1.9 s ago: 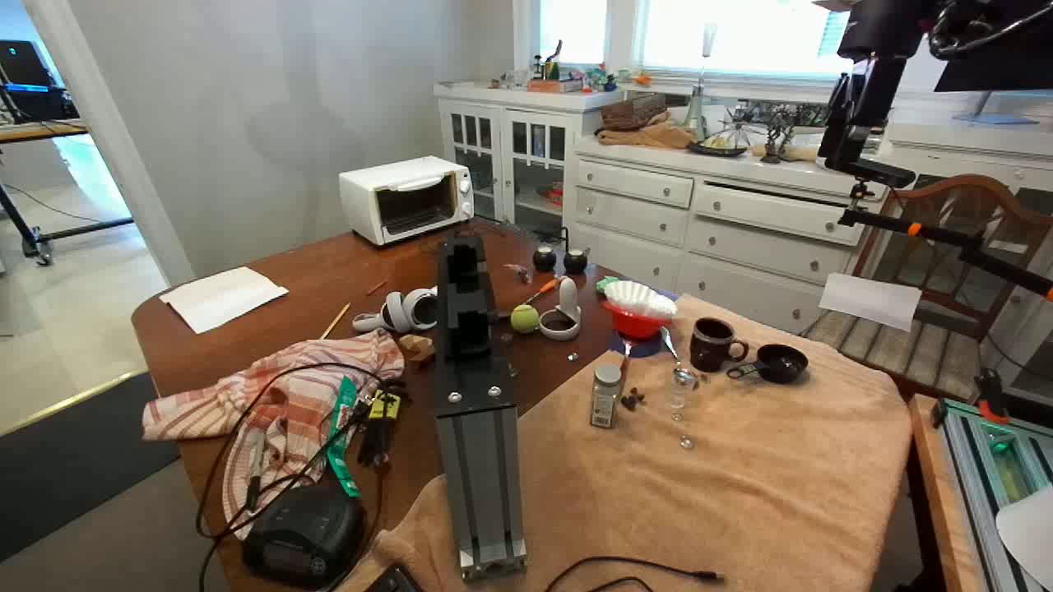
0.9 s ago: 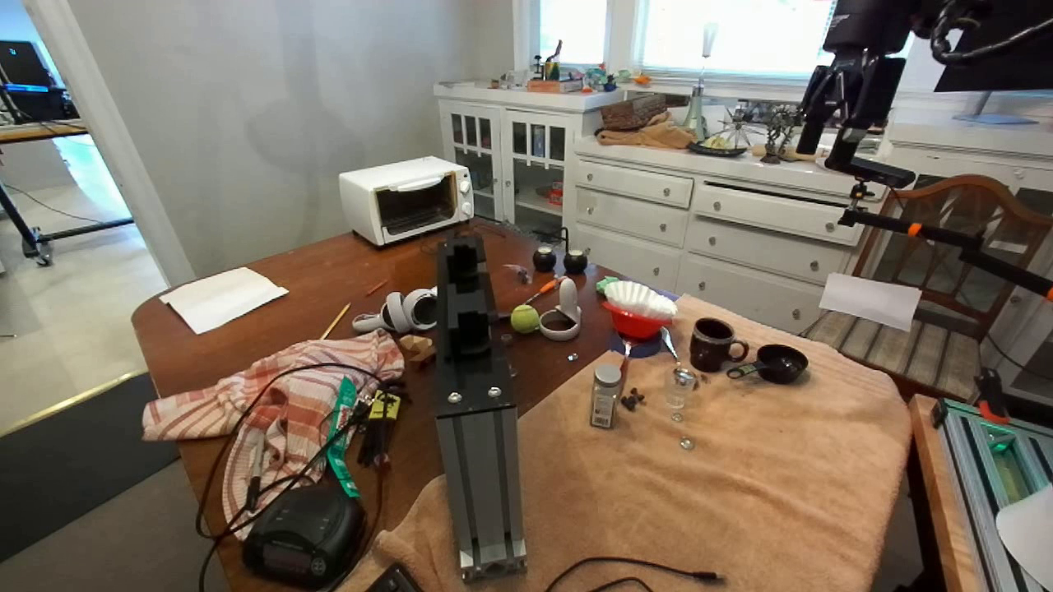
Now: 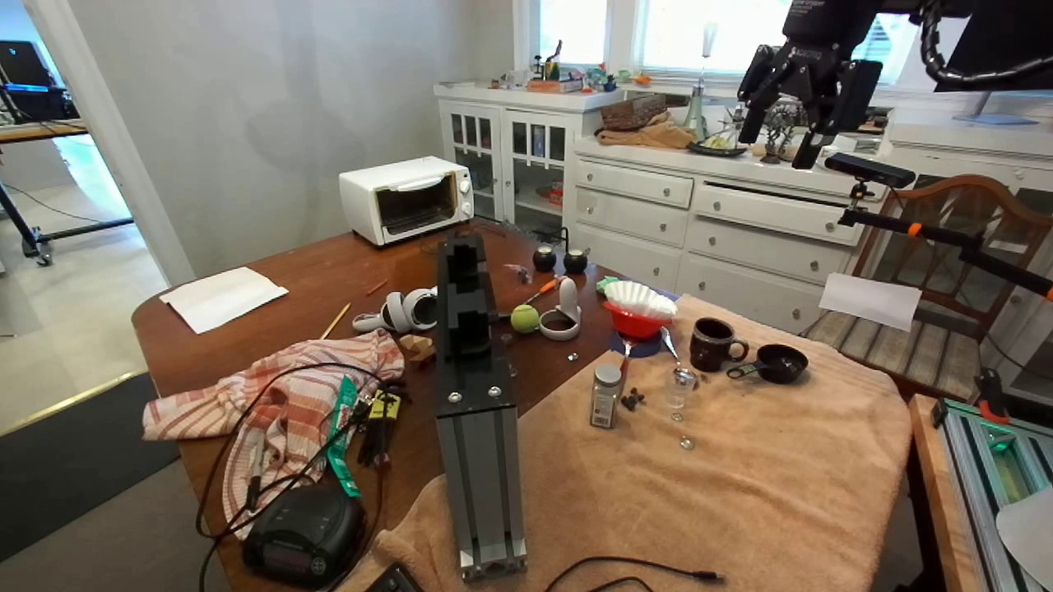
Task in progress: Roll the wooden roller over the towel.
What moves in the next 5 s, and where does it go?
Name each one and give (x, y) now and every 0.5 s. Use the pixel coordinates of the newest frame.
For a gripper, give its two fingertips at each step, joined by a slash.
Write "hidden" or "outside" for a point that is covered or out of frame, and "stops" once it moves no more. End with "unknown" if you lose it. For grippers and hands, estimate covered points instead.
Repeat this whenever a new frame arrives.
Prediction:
gripper: (748, 143)/(799, 167) (709, 138)/(767, 166) (585, 156)/(639, 191) (565, 185)/(612, 203) (545, 189)/(591, 202) (521, 223)/(540, 241) (452, 225)/(456, 251) (462, 219)/(460, 247) stops

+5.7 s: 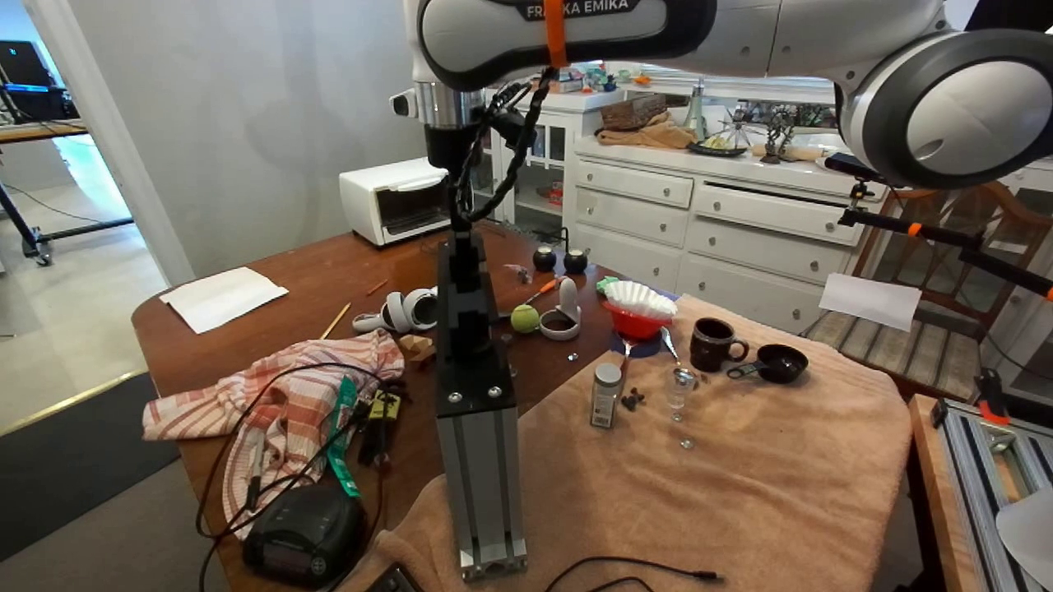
wooden roller with black grip block: (467, 296) (467, 296) (467, 296) (467, 296) (467, 296) (466, 287) (464, 273) (467, 281) (470, 289) (473, 294) (490, 263)
gripper: (464, 226)/(466, 250) (466, 227)/(471, 249) (467, 236)/(473, 259) (461, 240)/(466, 263) (461, 243)/(464, 257) (461, 243)/(463, 255) (458, 216)/(460, 228) (461, 224)/(463, 236) (467, 240)/(468, 252) (468, 238)/(470, 251) (483, 206)/(482, 217)

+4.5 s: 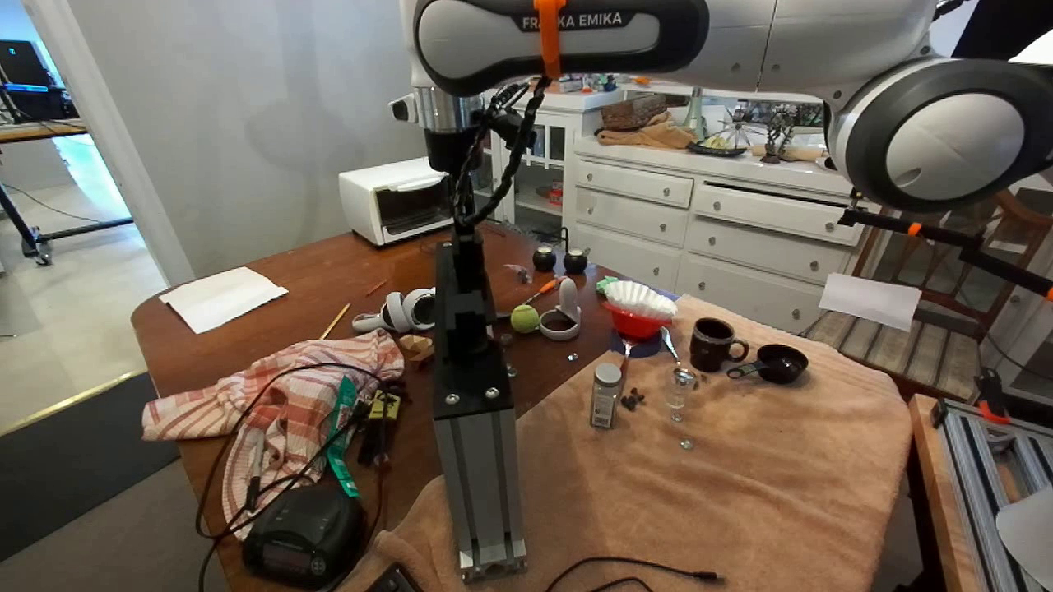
wooden roller with black grip block: (472, 296) (487, 266) (525, 235) (529, 233) (545, 217) (570, 173) (589, 174) (608, 175) (639, 186) (671, 208) (681, 226)
gripper: (468, 239)/(469, 252) (481, 208)/(480, 219) (521, 171)/(517, 184) (521, 177)/(516, 189) (555, 169)/(545, 175) (579, 119)/(563, 120) (572, 107)/(553, 108) (600, 118)/(583, 119) (656, 135)/(645, 138) (691, 157)/(681, 160) (688, 172)/(680, 175)

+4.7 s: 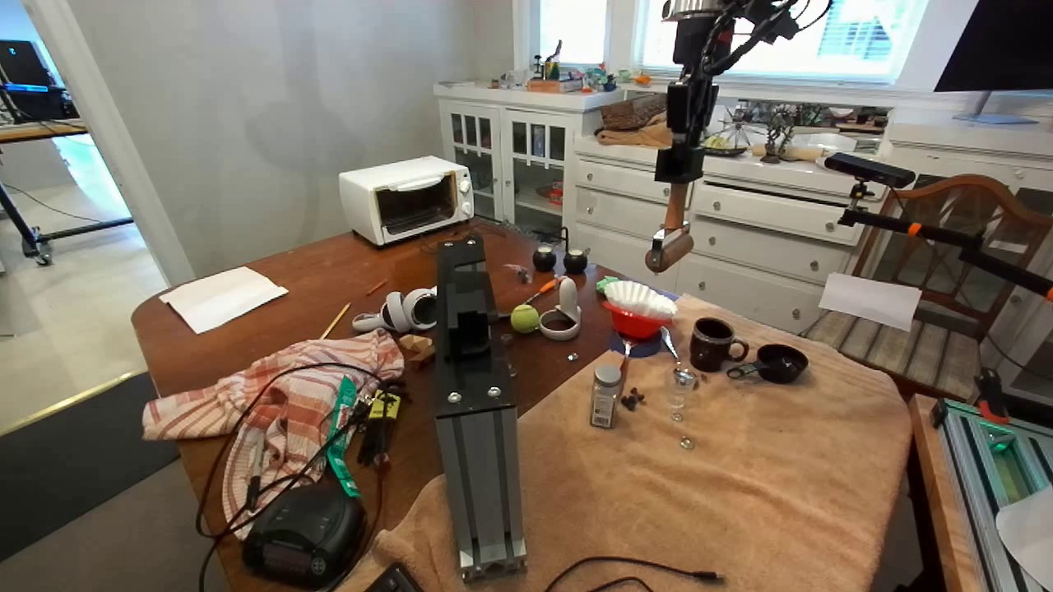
wooden roller with black grip block: (675, 211) (684, 234) (721, 272) (747, 301) (741, 354) (726, 395) (721, 400) (725, 402) (731, 406) (732, 415) (728, 428)
gripper: (690, 157)/(680, 161) (696, 183)/(688, 187) (739, 207)/(733, 210) (752, 246)/(748, 250) (738, 290)/(737, 297) (723, 340)/(725, 352) (730, 337)/(730, 350) (745, 343)/(740, 358) (746, 344)/(741, 359) (746, 356)/(740, 373) (739, 365)/(737, 385)

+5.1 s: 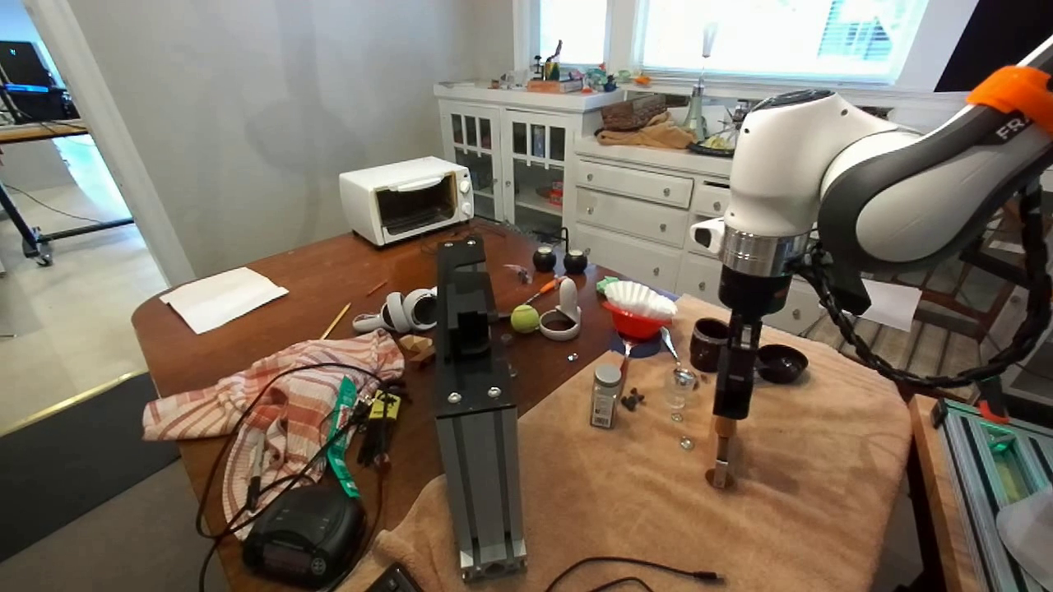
wooden roller with black grip block: (726, 431) (693, 431) (668, 429) (680, 427) (693, 425) (725, 427) (757, 435) (729, 447) (675, 455) (651, 453) (705, 444)
small metal nut: (686, 442) (673, 441) (648, 441) (640, 440) (632, 439) (629, 439) stops
gripper: (733, 367)/(733, 387) (696, 365)/(700, 384) (669, 365)/(676, 384) (654, 369)/(662, 388) (671, 366)/(680, 384) (723, 362)/(730, 379) (740, 369)/(744, 388) (719, 382)/(724, 404) (665, 387)/(671, 411) (632, 385)/(639, 408) (677, 376)/(685, 396)

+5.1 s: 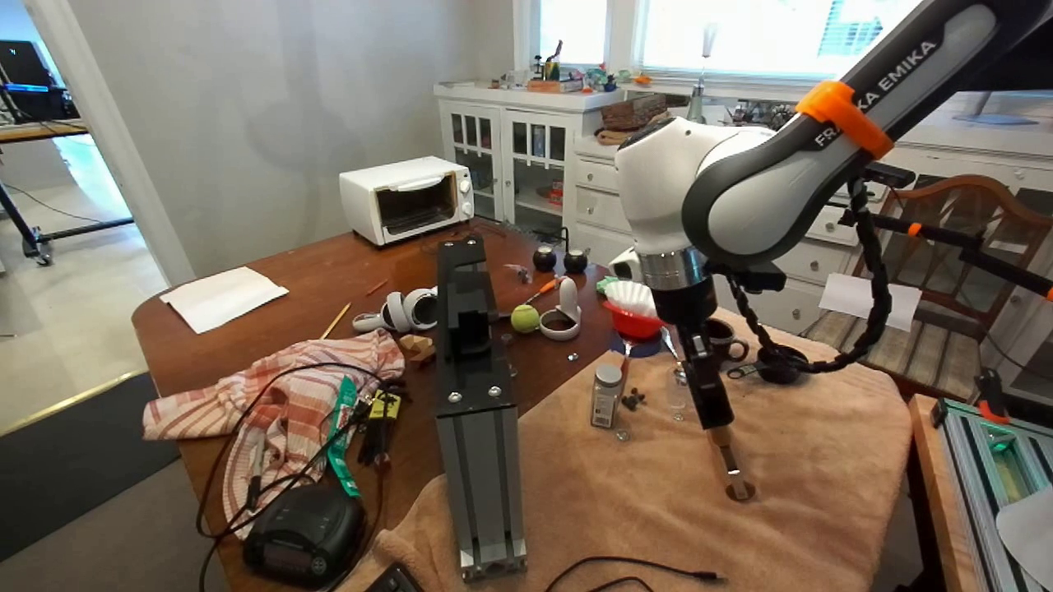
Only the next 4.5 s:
wooden roller with black grip block: (724, 441) (789, 445) (784, 446) (764, 437) (743, 427) (719, 405) (687, 334) (662, 294) (643, 287) (587, 263)
gripper: (697, 376)/(705, 395) (762, 378)/(769, 396) (761, 380)/(768, 399) (711, 377)/(719, 397) (685, 373)/(693, 394) (716, 346)/(726, 367) (693, 270)/(704, 290) (665, 231)/(680, 250) (659, 231)/(674, 249) (580, 201)/(596, 217)

